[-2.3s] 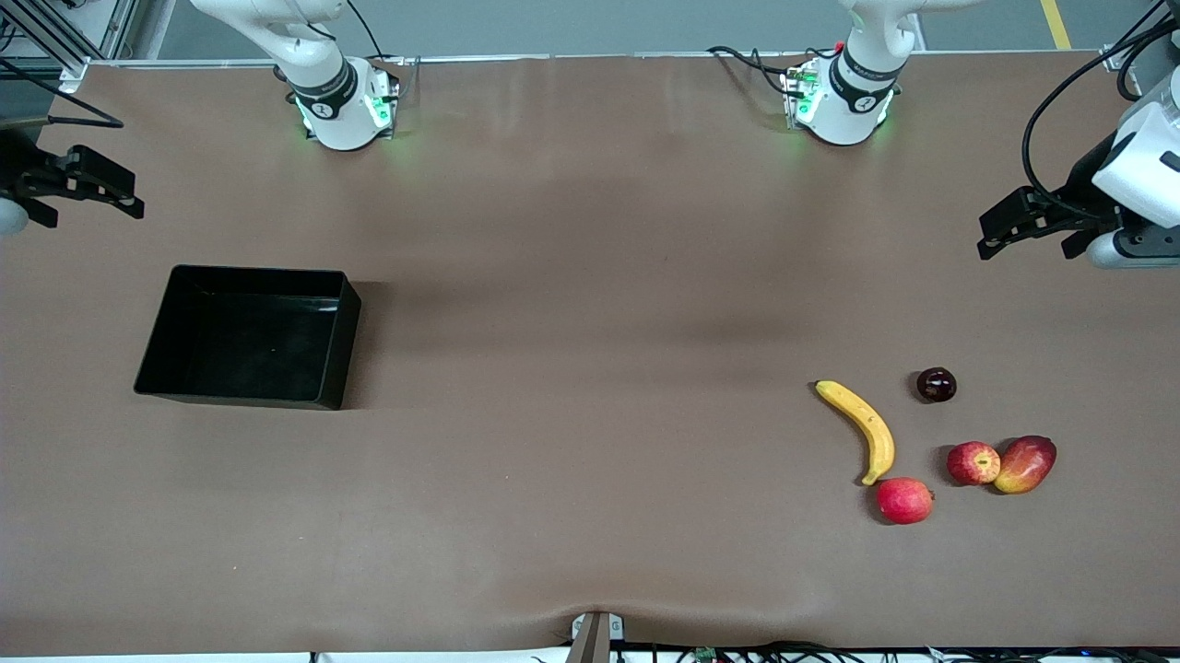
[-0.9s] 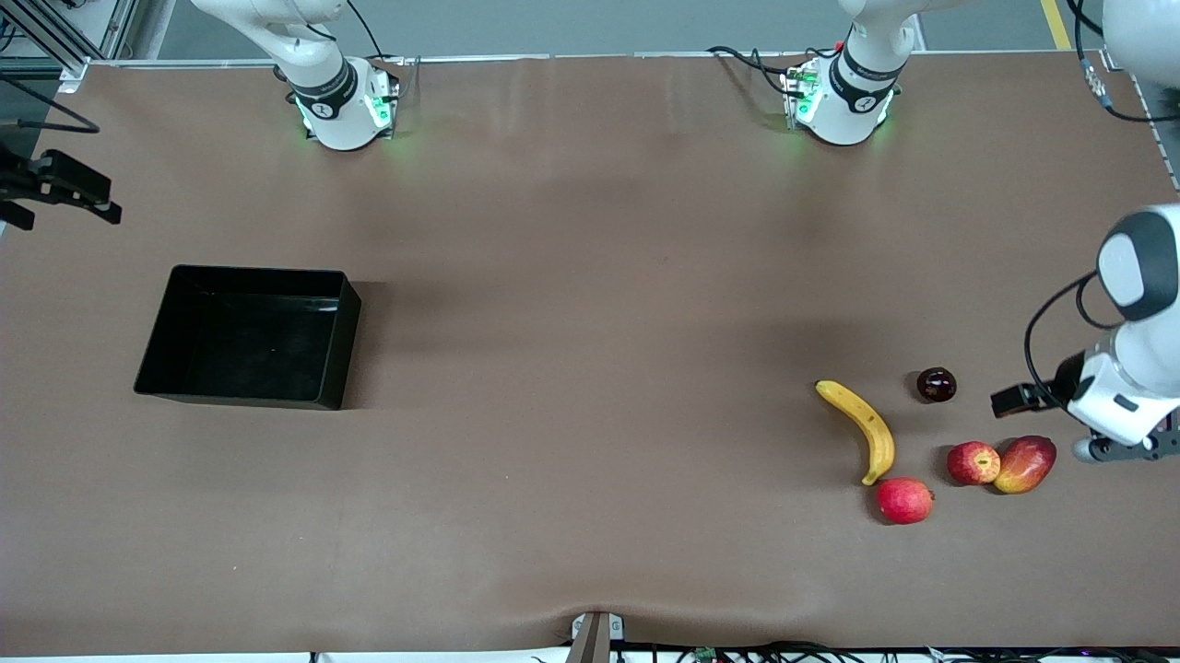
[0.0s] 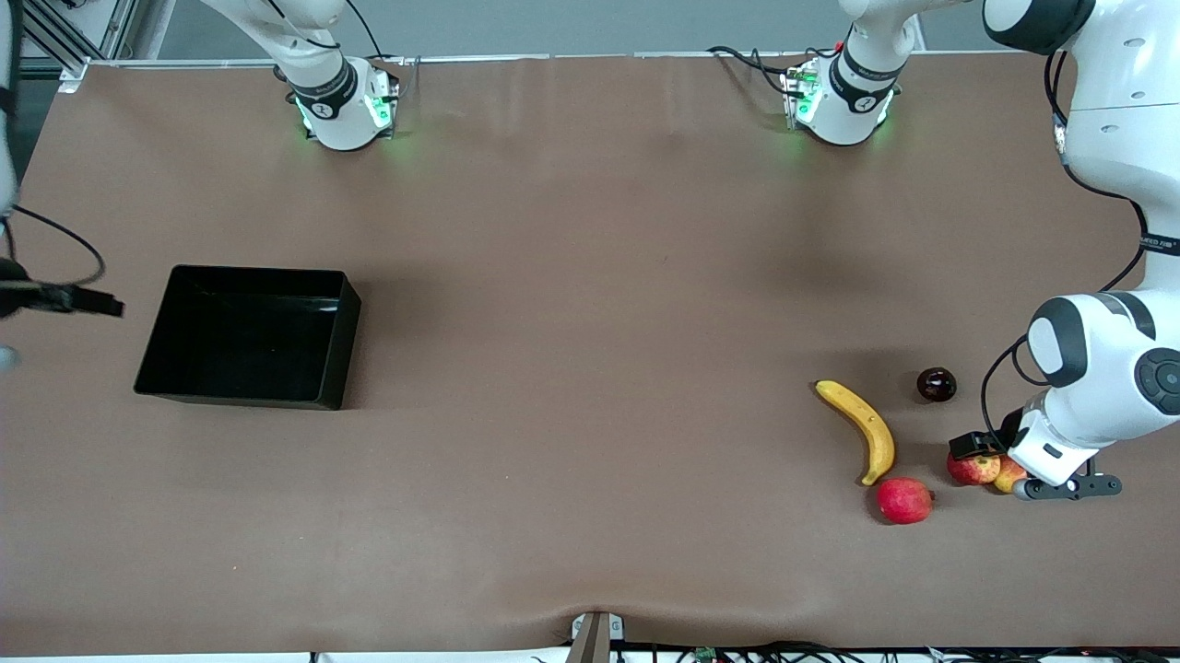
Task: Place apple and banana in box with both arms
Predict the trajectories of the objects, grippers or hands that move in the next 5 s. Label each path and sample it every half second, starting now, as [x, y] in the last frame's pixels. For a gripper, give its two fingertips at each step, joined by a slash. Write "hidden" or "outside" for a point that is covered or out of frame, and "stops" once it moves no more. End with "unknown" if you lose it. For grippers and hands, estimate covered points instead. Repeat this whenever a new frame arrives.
black box: [249, 337] [249, 337] [249, 337] [252, 331] [269, 323] [324, 325] [428, 339] [530, 352] [592, 361] [615, 361] [623, 361]
red-yellow apple: [973, 462] [973, 462] [975, 463] [980, 462] [986, 451] [996, 432] [1004, 424] [994, 426] [928, 413] [815, 384] hidden
robot's left gripper: [957, 457]/[1010, 453] [957, 466]/[1004, 453] [960, 471]/[996, 459] [965, 474]/[1000, 463] [970, 456]/[1009, 446] [975, 437]/[1017, 426] [985, 431]/[1028, 419] [977, 434]/[1019, 421] [929, 424]/[971, 413] [802, 388]/[846, 382] [672, 352]/[715, 351]
robot's right gripper: [55, 304]/[117, 309] [119, 323]/[170, 325] [130, 321]/[170, 320] [162, 317]/[167, 316] [173, 308]/[176, 308] [216, 313]/[219, 313] [337, 314]/[339, 314] [438, 324]/[441, 324] [526, 330]/[529, 330] [494, 338]/[529, 343] [339, 342]/[393, 354]

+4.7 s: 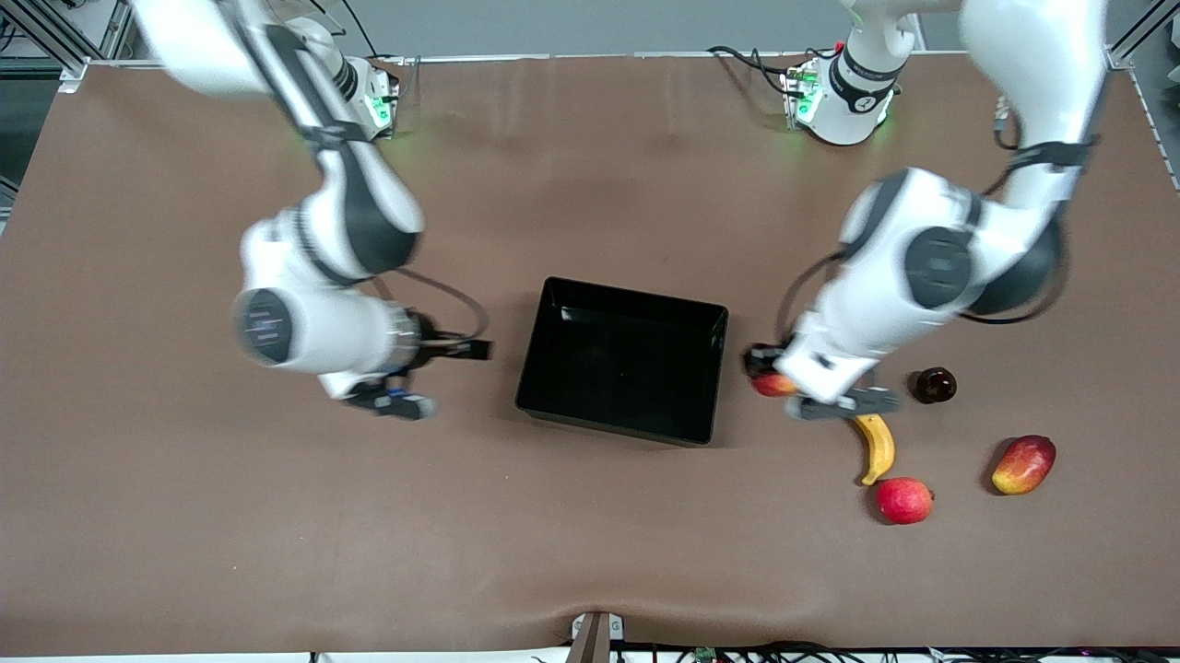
red-yellow apple: [776, 374] hidden hidden hidden [662, 346] [662, 346] [662, 346] [662, 346] [662, 346] [662, 346] hidden
yellow banana: [865, 427] [865, 427] [865, 427] [865, 427] [865, 427] [865, 427] [864, 427] [854, 428] [844, 429] [828, 427] [739, 400]
robot's left gripper: [753, 373]/[797, 369] [647, 349]/[687, 347] [644, 346]/[680, 345] [647, 351]/[696, 349] [699, 367]/[758, 357] [822, 420]/[877, 401] [843, 437]/[890, 417] [845, 432]/[890, 411] [847, 426]/[871, 415] [828, 427]/[847, 421] [754, 402]/[775, 398]
robot's right gripper: [437, 340]/[485, 349] [288, 345]/[344, 358] [112, 322]/[184, 330] [0, 251]/[77, 250] [42, 224]/[115, 221] [75, 222]/[149, 215] stops

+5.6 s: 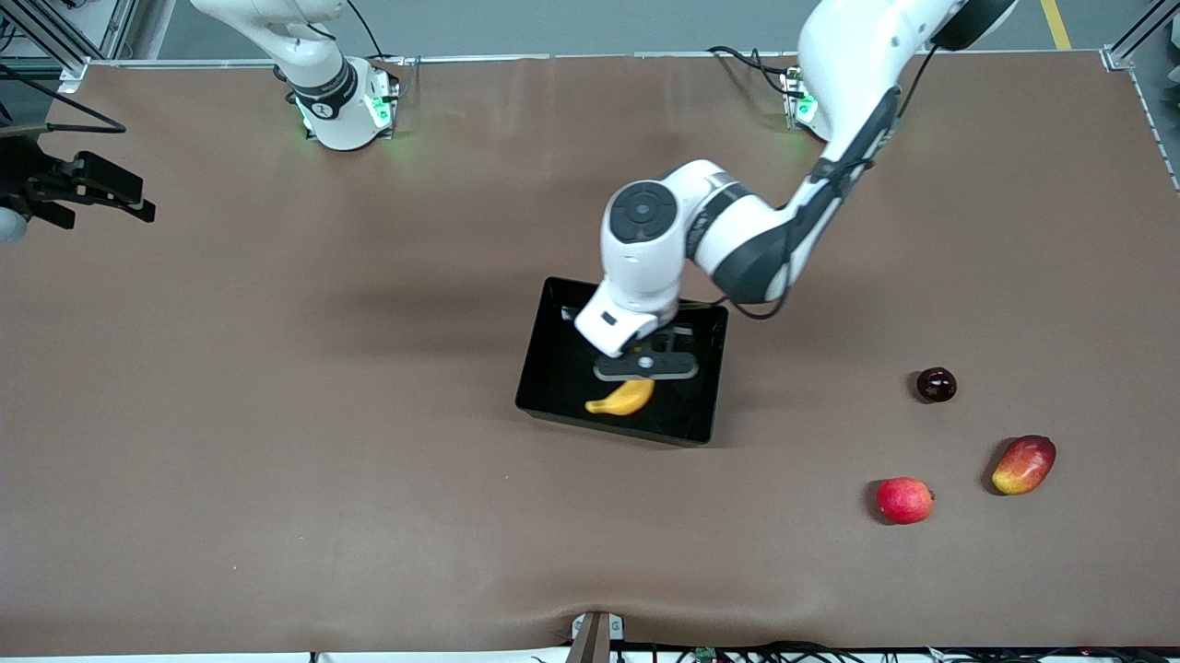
yellow banana: [632, 368] [618, 365] [603, 362] stops
robot's left gripper: [630, 363]/[651, 362] [599, 360]/[618, 360] [598, 357]/[615, 357] [593, 360]/[621, 363] [637, 388]/[698, 386] [818, 380]/[891, 362] [906, 329]/[983, 312] [937, 283]/[1019, 269] [980, 249]/[1066, 241] [983, 243]/[1069, 241] [976, 230]/[1057, 231]

